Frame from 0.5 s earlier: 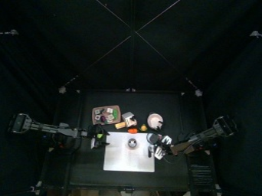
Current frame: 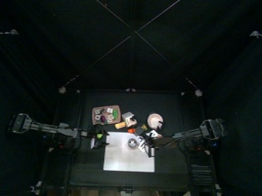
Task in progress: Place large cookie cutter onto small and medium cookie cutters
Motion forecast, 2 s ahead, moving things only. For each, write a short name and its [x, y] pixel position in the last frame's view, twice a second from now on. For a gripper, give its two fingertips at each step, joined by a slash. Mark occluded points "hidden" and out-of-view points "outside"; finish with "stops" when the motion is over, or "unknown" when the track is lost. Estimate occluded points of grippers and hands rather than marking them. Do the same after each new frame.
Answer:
right gripper: [136, 137]/[142, 131] [130, 138]/[137, 132] [128, 140]/[135, 133] [128, 141]/[135, 135] [127, 142]/[134, 136]

